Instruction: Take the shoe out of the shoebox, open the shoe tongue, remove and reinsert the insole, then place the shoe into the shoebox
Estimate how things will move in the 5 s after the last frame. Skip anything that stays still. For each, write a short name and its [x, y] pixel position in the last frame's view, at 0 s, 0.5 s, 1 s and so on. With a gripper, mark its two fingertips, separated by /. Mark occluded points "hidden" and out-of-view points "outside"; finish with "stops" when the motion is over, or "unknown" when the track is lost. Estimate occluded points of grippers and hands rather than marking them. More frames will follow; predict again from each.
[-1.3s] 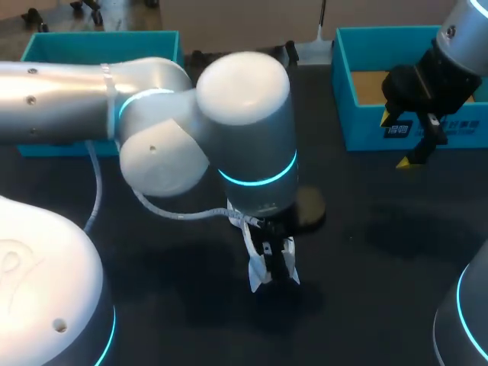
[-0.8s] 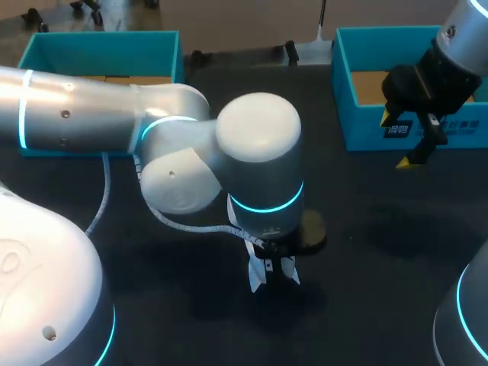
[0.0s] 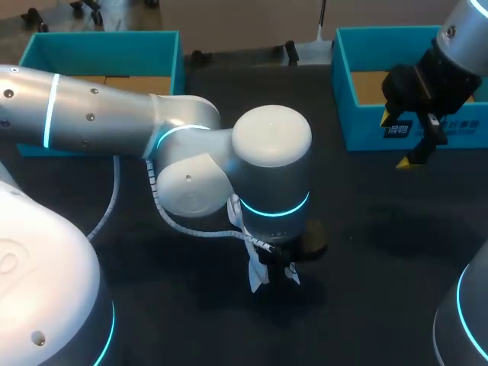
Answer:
white and beige sneaker: [265, 230] [263, 210] [261, 190] [258, 168] [248, 142] [224, 118] [177, 90] [126, 75] [81, 56] [46, 37] [33, 23]
robot's left gripper: [275, 268]/[279, 291] [274, 279]/[275, 286] [273, 261]/[275, 268] [259, 222]/[259, 229] [248, 196]/[247, 203] [215, 167]/[212, 173] [155, 130]/[152, 135] [100, 109]/[96, 113] [51, 89]/[47, 93] [13, 70]/[8, 75] outside

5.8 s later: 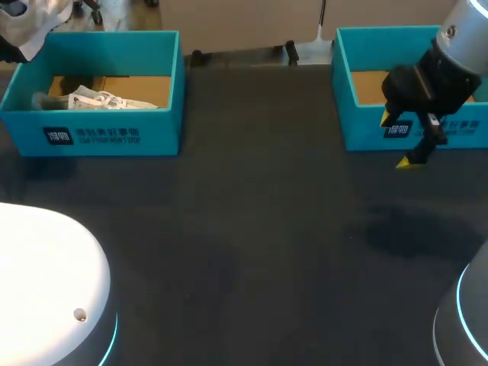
white and beige sneaker: [28, 15] [37, 14] [46, 12] [55, 11] [59, 13] [63, 16] [66, 19] [82, 37] [95, 51] [107, 62] [113, 68]
robot's left gripper: outside [12, 34]/[7, 38] [2, 26]/outside outside outside outside [6, 27]/outside [27, 44]/[19, 44] [44, 57]/[37, 56] [58, 65]/[52, 65] [65, 73]/[58, 72]

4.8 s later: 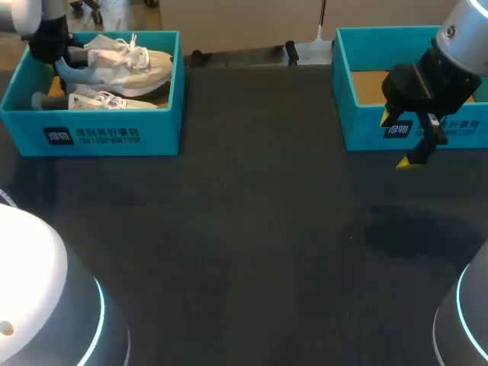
white and beige sneaker: [114, 69] [111, 67] [109, 66] [108, 70] [109, 77] stops
robot's left gripper: [63, 71]/[56, 70] [62, 69]/[55, 68] [55, 66]/[48, 65] [53, 73]/[46, 72] [56, 79]/[50, 78] [62, 81]/[46, 78] [72, 71]/[39, 67] [62, 55]/[29, 51] [56, 55]/[23, 52] [51, 69]/[16, 67] [49, 73]/[13, 72]

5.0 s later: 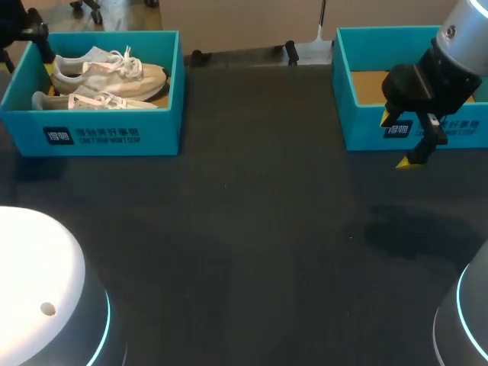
white sneaker with black N logo: [97, 113] [97, 113] [97, 113] [97, 113] [97, 113] [96, 111] [93, 105] [84, 84] [74, 60] [64, 45] [63, 43]
robot's left gripper: [49, 73]/[13, 72] [49, 92]/[18, 89] [46, 101]/[28, 100] [45, 105]/[26, 103] [50, 112]/[31, 110] [45, 119]/[36, 118] [40, 112]/[34, 111] [22, 87]/[16, 85] [7, 56]/[1, 54] outside outside

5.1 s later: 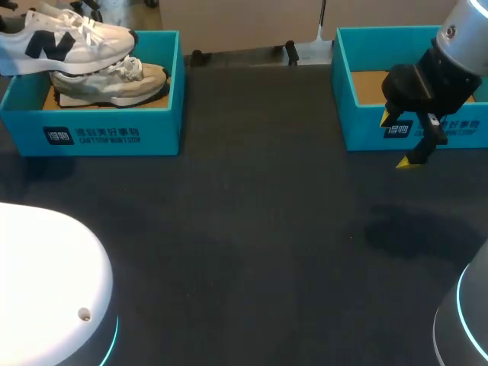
white sneaker with black N logo: [63, 43] [91, 56] [119, 68] [148, 81] [195, 108] [238, 146] [263, 176] [283, 205] [282, 226] [277, 236] [273, 241]
robot's left gripper: outside [10, 42]/[3, 40] [39, 60]/[32, 59] [75, 82]/[67, 80] [119, 108]/[111, 106] [161, 144]/[153, 141] [189, 172]/[181, 170] [208, 199]/[201, 197] [206, 222]/[198, 221] [204, 234]/[197, 233] [202, 238]/[195, 237]

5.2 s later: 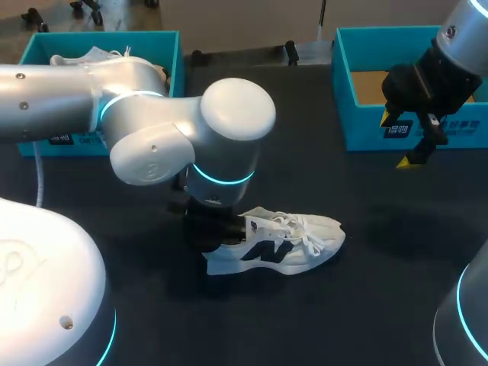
robot's left gripper: [204, 240]/[191, 237] [221, 234]/[188, 231] [221, 210]/[178, 220] [195, 207]/[153, 226] [186, 207]/[146, 231] [152, 193]/[118, 223] [144, 193]/[118, 225] [141, 198]/[120, 232] [137, 207]/[120, 240] [137, 206]/[120, 240] [145, 212]/[132, 245]

